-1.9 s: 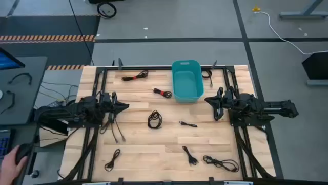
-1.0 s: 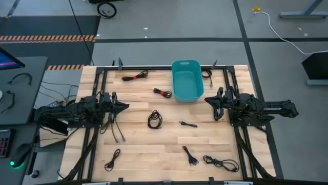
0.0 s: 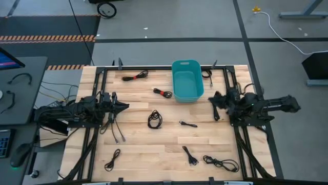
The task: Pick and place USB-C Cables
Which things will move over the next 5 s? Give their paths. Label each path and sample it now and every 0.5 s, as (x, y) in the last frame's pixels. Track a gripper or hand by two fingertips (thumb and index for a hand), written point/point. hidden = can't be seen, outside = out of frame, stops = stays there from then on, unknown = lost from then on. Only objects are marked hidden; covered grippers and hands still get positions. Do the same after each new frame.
small black cable bundle: (188, 124) (188, 124) (188, 124) hidden hidden hidden (187, 77) stops
round coiled black cable: (155, 120) (155, 120) (155, 120) (155, 120) (155, 120) (155, 120) (155, 120) (155, 120) (155, 120) (155, 120) (158, 113)
robot's right gripper: (207, 100)/(207, 100) (192, 114)/(192, 113) (188, 125)/(188, 120) (184, 125)/(184, 124) (185, 77)/(185, 76) (184, 76)/(184, 76) (186, 72)/(185, 68) (171, 86)/(171, 81) (159, 133)/(156, 128) (160, 131)/(156, 125) (159, 120)/(159, 119)

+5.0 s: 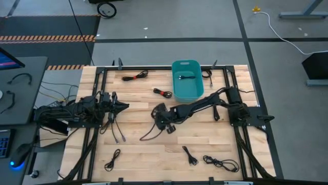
round coiled black cable: (158, 113) (172, 91) (188, 81) (188, 85) (188, 86) (188, 86) (188, 86) (188, 86) (188, 86) hidden hidden
robot's right gripper: (159, 120)/(159, 119) (165, 97)/(165, 96) (179, 85)/(180, 84) (182, 90)/(183, 88) (184, 83)/(186, 79) (179, 93)/(180, 89) (173, 135)/(173, 130) (170, 152)/(171, 148) (184, 155)/(187, 148) (186, 153)/(187, 150) (172, 116)/(172, 115)

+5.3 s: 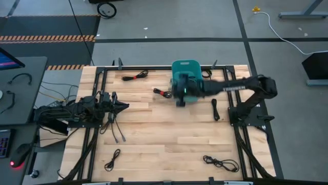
folded black cable bundle: (177, 92) (180, 93) (182, 94) stops
long black cable with red strap: (135, 76) (135, 76) (135, 76) (135, 76) (135, 76) (135, 76) (135, 76) (135, 77) (151, 76) (177, 73) (184, 73)
robot's left gripper: (129, 105)/(129, 106) (129, 105)/(129, 106) (129, 105)/(129, 106) (129, 105)/(129, 106) (126, 97)/(127, 98) (129, 76)/(130, 77) (130, 73)/(133, 78) (132, 78)/(133, 80) (143, 80)/(143, 81) (185, 74)/(185, 75) (179, 73)/(180, 74)
robot's right gripper: (172, 89)/(172, 88) (182, 87)/(182, 86) (182, 89)/(182, 85) (175, 101)/(175, 97) (170, 144)/(170, 140) (167, 140)/(168, 136) (171, 148)/(172, 143) (173, 148)/(174, 144) (188, 155)/(189, 151) (193, 155)/(194, 152) (193, 155)/(194, 153)

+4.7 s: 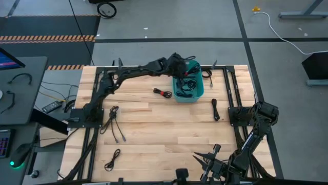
long black cable with red strap: (188, 72) (183, 74) (182, 75) stops
black cable with loose ends: (112, 123) (112, 123) (112, 123) (112, 123) (112, 123) (112, 122) (112, 119) (130, 107) (156, 91) (176, 80) (182, 79)
robot's left gripper: (184, 74)/(184, 75) (179, 70)/(180, 74) (166, 60)/(168, 67) (139, 79)/(141, 83) (109, 109)/(113, 113) (108, 109)/(116, 114) (112, 111)/(116, 114) (138, 106)/(139, 107) (182, 72)/(182, 74) (188, 75)/(188, 77) (195, 65)/(195, 67)
robot's right gripper: (193, 155)/(194, 153) (193, 155)/(194, 153) (192, 154)/(193, 151) (184, 150)/(185, 147) (182, 143)/(184, 140) (183, 140)/(184, 137) (183, 141)/(184, 138) (194, 155)/(195, 153) (199, 157)/(199, 157) (195, 153)/(195, 152) (194, 151)/(194, 151)

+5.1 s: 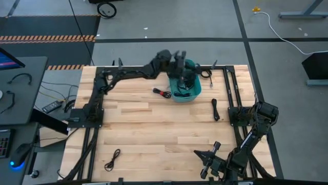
black cable with loose ends: (184, 79) (185, 82) (185, 84) (185, 86) (186, 87) (186, 87) (186, 87) (186, 87) (186, 87) hidden (186, 84)
large looped black cable: (221, 163) (221, 163) (221, 163) (221, 163) (221, 163) (221, 163) (221, 163) (221, 163) (199, 140) (174, 92) (180, 74)
robot's left gripper: (198, 70)/(198, 73) (194, 75)/(195, 78) (193, 72)/(194, 76) (178, 73)/(178, 78) (167, 93)/(167, 95) (157, 123)/(157, 124) (156, 126)/(156, 126) (156, 126)/(156, 126) (155, 128)/(155, 129) stops
robot's right gripper: (194, 151)/(194, 151) (194, 151)/(194, 151) (194, 151)/(194, 151) (194, 151)/(194, 151) (191, 149)/(192, 149) (184, 157)/(184, 155) (210, 166)/(212, 160) (222, 168)/(223, 162) (197, 140)/(197, 139) (170, 87)/(170, 87) (176, 70)/(176, 70)

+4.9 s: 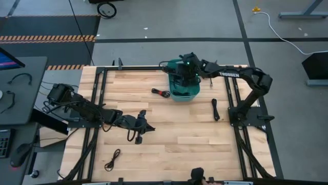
large looped black cable: (180, 73) (182, 76) (183, 77) (184, 76) (185, 76) (185, 77) (185, 77) (186, 79) (187, 80) stops
hand on the right: (200, 184)/(203, 179) (204, 184)/(207, 178) (209, 184)/(212, 179) (204, 184)/(207, 179) (203, 184)/(205, 178) (204, 183)/(207, 175) (206, 183)/(209, 172) outside outside outside outside
robot's right gripper: (175, 71)/(176, 70) (182, 76)/(182, 74) (183, 76)/(184, 71) (178, 76)/(179, 72) (180, 73)/(180, 73) (183, 69)/(183, 69) (182, 76)/(184, 70) (180, 73)/(180, 72) (181, 66)/(182, 65) (183, 76)/(184, 75) (183, 75)/(187, 73)

